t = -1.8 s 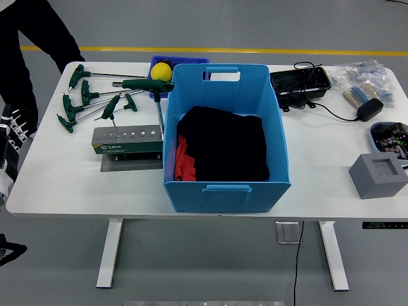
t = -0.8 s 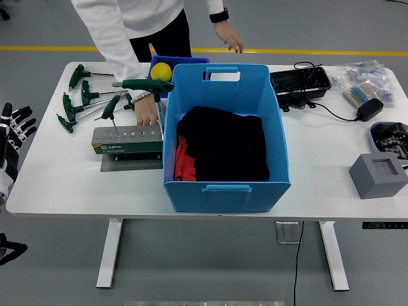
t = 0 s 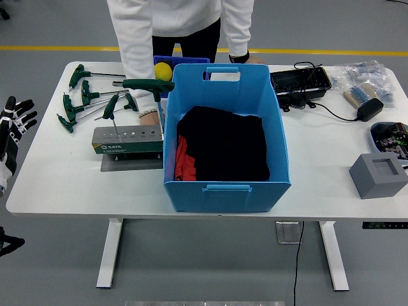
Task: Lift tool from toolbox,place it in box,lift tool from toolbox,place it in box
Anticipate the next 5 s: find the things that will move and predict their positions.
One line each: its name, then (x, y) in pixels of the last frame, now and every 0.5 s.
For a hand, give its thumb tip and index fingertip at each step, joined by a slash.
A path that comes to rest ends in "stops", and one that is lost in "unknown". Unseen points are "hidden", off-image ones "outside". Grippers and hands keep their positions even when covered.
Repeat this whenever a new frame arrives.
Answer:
large green T-handle hex wrench: (152, 102) (152, 102) (152, 102) (152, 102) (152, 102) (153, 103) (152, 103) (152, 98) (152, 89) (149, 71) (166, 46)
white and black robot hand: (12, 97)/(33, 102) (103, 81)/(90, 60) (163, 85)/(141, 49) (176, 103)/(163, 69) (170, 111)/(152, 84) (173, 110)/(153, 85) (172, 109)/(151, 86) (174, 98)/(151, 74) (174, 87)/(152, 60) (171, 64)/(148, 37) (188, 30)/(164, 16)
human hand with bead bracelet on the left: (162, 133)/(155, 143) (162, 134)/(155, 143) (162, 134)/(155, 143) (162, 134)/(155, 143) (162, 134)/(155, 143) (162, 134)/(155, 143) (162, 134)/(155, 143) (162, 132)/(155, 143) (162, 131)/(155, 142) (162, 128)/(155, 140) (151, 101)/(143, 113)
human hand with smartwatch on the right: (236, 71)/(249, 75) (236, 71)/(249, 75) (236, 71)/(249, 75) (236, 71)/(249, 75) (236, 71)/(249, 75) (236, 71)/(249, 75) (236, 71)/(249, 75) (236, 71)/(249, 75) (236, 71)/(249, 75) (236, 71)/(249, 75) (244, 63)/(254, 67)

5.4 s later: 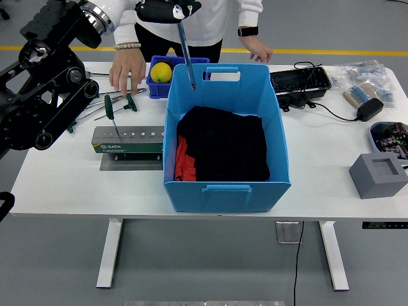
large green T-handle hex wrench: (178, 27) (215, 68) (229, 118) (232, 147) (202, 155) (190, 152) (190, 151) stops
large blue plastic bin with cloths: (226, 138) (226, 138) (226, 138) (229, 149) (230, 154) (229, 146) (229, 143) stops
white and black robot hand: (201, 5)/(175, 0) (237, 54)/(214, 31) (250, 110)/(233, 87) (250, 143)/(239, 119) (256, 130)/(252, 102) (243, 116)/(245, 85) (188, 94)/(181, 68) (120, 67)/(101, 48) (55, 76)/(49, 85) (94, 81)/(82, 80) (139, 120)/(131, 98)
human hand with bead bracelet on the left: (142, 82)/(134, 94) outside outside outside (141, 89)/(132, 102) (141, 114)/(132, 123) (144, 127)/(134, 135) (146, 132)/(136, 142) stops
human hand with smartwatch on the right: (251, 58)/(257, 61) (217, 22)/(222, 27) (193, 3)/(198, 8) (191, 4)/(191, 11) (193, 56)/(199, 63) (197, 68)/(206, 77) stops

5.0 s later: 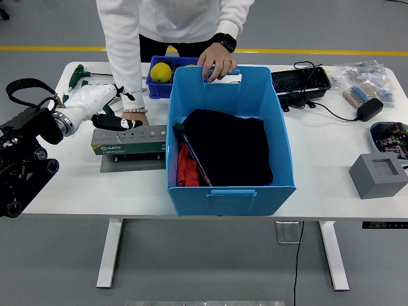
large green T-handle hex wrench: (190, 149) (190, 149) (190, 149) (190, 149) (190, 149) (190, 149) (190, 149) (190, 149) (198, 149) (214, 148) (214, 148)
small green T-handle hex wrench: (112, 120) (112, 120) (113, 121) (113, 123) (113, 125) (113, 126) (113, 126) (112, 126) (112, 125) (112, 121) (111, 109)
white and black robot hand: (142, 123)/(134, 99) (140, 137)/(131, 116) (136, 141)/(124, 123) (132, 145)/(118, 128) (131, 147)/(116, 129) (129, 147)/(114, 129) (128, 147)/(113, 129) (128, 147)/(113, 128) (130, 144)/(114, 125) (131, 138)/(114, 118) (128, 123)/(113, 104)
human hand with bead bracelet on the left: (148, 134)/(137, 143) (148, 134)/(137, 143) (148, 134)/(137, 143) (149, 135)/(138, 144) (149, 136)/(138, 145) (149, 135)/(138, 145) (148, 133)/(137, 142) (170, 118)/(150, 132) (198, 84)/(176, 108) (170, 50)/(164, 68) (103, 28)/(97, 33)
human hand with smartwatch on the right: (199, 66)/(205, 80) (199, 66)/(205, 80) (199, 66)/(205, 80) (199, 66)/(205, 80) (199, 66)/(205, 80) (199, 66)/(205, 80) (199, 66)/(205, 80) (199, 66)/(205, 80) (200, 66)/(205, 80) (200, 65)/(205, 79) (194, 55)/(201, 68)

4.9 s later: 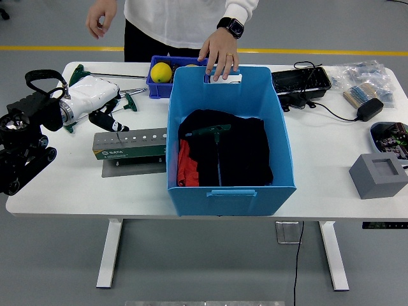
small green T-handle hex wrench: (112, 114) (110, 87) (117, 62) (136, 27) (185, 66) (216, 103) (217, 170) stops
white and black robot hand: (128, 129)/(113, 110) (129, 96)/(112, 78) (135, 68)/(115, 49) (156, 24)/(124, 12) (199, 74)/(180, 64) (225, 112)/(218, 99) (219, 127)/(216, 109) (178, 105)/(172, 88) (133, 68)/(124, 53) outside (0, 96)/(5, 76)
human hand with bead bracelet on the left: (104, 32)/(98, 38) (98, 10)/(95, 13) (65, 15)/(61, 18) outside outside outside outside outside outside outside outside
human hand with smartwatch on the right: (200, 61)/(208, 74) (170, 34)/(173, 43) (74, 6)/(69, 11) outside outside outside outside outside outside outside outside

